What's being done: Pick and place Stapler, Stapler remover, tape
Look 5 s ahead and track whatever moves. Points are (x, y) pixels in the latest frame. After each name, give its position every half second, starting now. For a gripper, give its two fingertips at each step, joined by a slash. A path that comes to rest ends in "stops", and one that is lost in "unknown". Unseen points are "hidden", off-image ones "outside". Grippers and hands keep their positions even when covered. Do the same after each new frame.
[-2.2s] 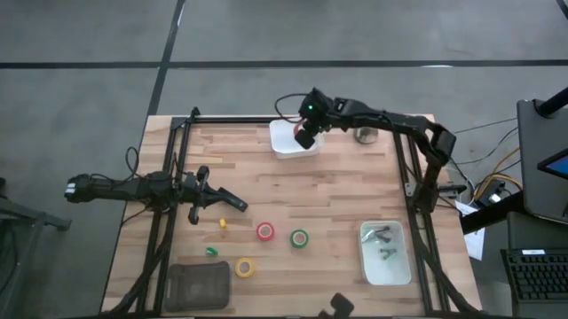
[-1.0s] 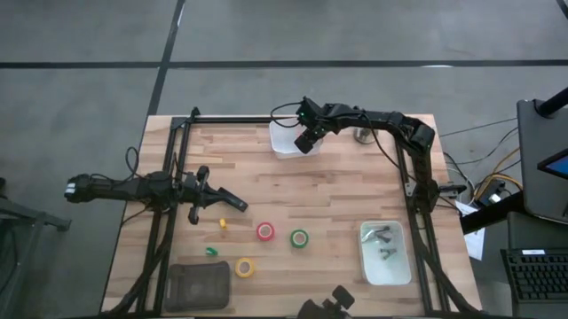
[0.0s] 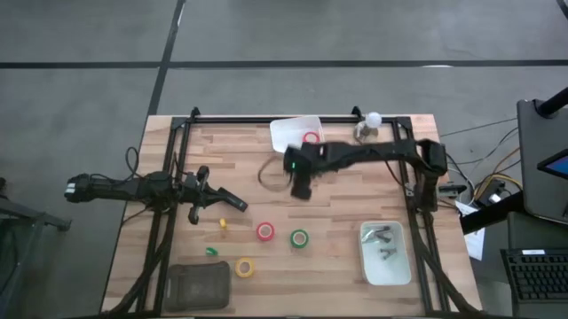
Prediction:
green tape roll: (299, 238) (299, 238) (299, 238) (299, 238) (300, 238) (296, 229) (292, 195) (297, 154) hidden hidden hidden
robot's right gripper: (295, 177)/(296, 171) (296, 227)/(295, 218) (299, 230)/(298, 221) (298, 236)/(297, 228) (299, 235)/(298, 230) (293, 224)/(293, 221) (291, 189)/(291, 186) (298, 149)/(299, 146) (308, 127)/(309, 125) (309, 130)/(311, 128) (309, 134)/(311, 131)

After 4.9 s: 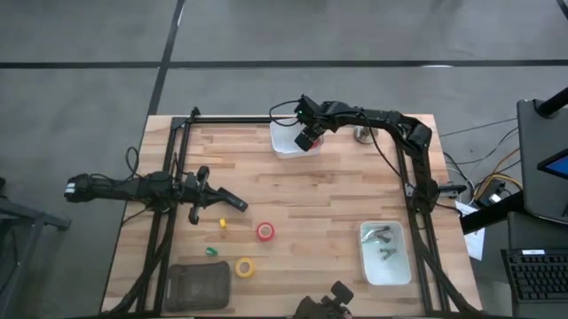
robot's right gripper: (309, 133)/(311, 131) (310, 132)/(313, 128) (305, 128)/(310, 122) (285, 170)/(286, 163) (271, 212)/(271, 202) (267, 221)/(267, 210) (265, 225)/(266, 215) (265, 227)/(266, 217) (266, 228)/(268, 219) (268, 228)/(270, 220) (270, 227)/(271, 223)

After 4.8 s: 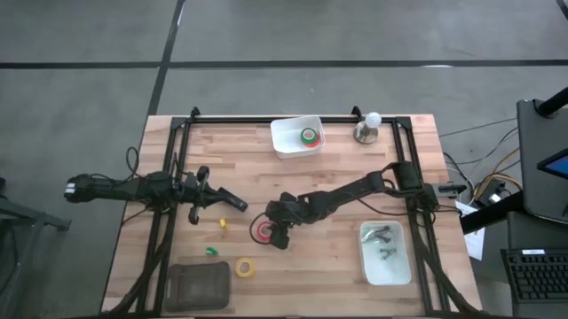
red tape roll: (265, 231) (268, 231) (273, 222) (286, 176) (290, 154) (292, 144) stops
robot's right gripper: (269, 228)/(271, 221) (271, 226)/(271, 224) (275, 219)/(275, 218) (288, 171)/(288, 170) (297, 134)/(297, 133) (295, 140)/(296, 139) (292, 141)/(296, 136) (287, 142)/(290, 137) (284, 183)/(284, 183) (301, 205)/(301, 205) (327, 206)/(327, 206)

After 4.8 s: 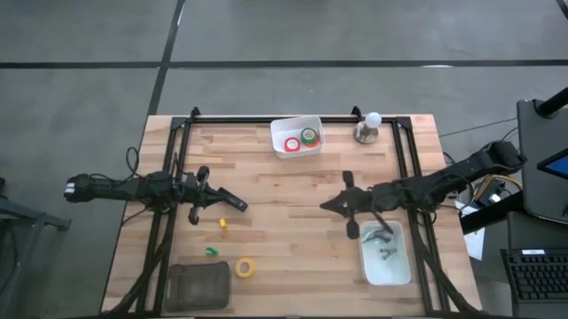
yellow tape roll: (245, 267) (245, 267) (245, 267) (245, 267) (245, 267) (245, 267) (245, 267) (247, 267) (247, 267) (246, 267) (261, 238)
robot's left gripper: (227, 197)/(227, 197) (227, 197)/(227, 197) (227, 197)/(227, 198) (223, 178)/(223, 179) (222, 179)/(221, 180) (239, 182)/(239, 189) (252, 222)/(252, 232) (255, 251)/(254, 260) (249, 260)/(248, 267) (251, 259)/(249, 265) (264, 252)/(263, 255)
robot's right gripper: (320, 206)/(320, 206) (339, 206)/(339, 206) (348, 208)/(348, 208) (348, 208)/(348, 208) (348, 206)/(348, 206) (349, 211)/(349, 211) stops

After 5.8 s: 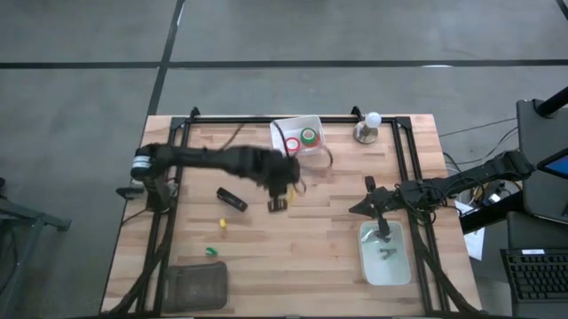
yellow tape roll: (286, 192) (291, 141) (293, 133) (293, 140) (291, 142) (291, 142) hidden (291, 142) stops
robot's left gripper: (285, 183)/(286, 186) (282, 125)/(284, 127) (289, 122)/(291, 124) (290, 134)/(292, 136) (287, 134)/(291, 137) (291, 127)/(296, 133) (271, 160)/(273, 169) (244, 195)/(245, 204) (215, 208)/(218, 217) (225, 216)/(223, 225) (229, 219)/(225, 226)

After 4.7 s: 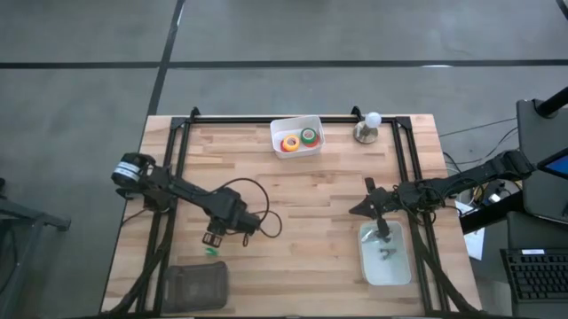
robot's left gripper: (226, 217)/(222, 226) (228, 219)/(223, 226) (229, 221)/(226, 227) (227, 222)/(226, 227) (212, 231)/(213, 236) (202, 255)/(204, 260) (209, 282)/(212, 287) (215, 286)/(217, 291) (214, 283)/(218, 291) (203, 287)/(207, 296) (205, 241)/(208, 250)

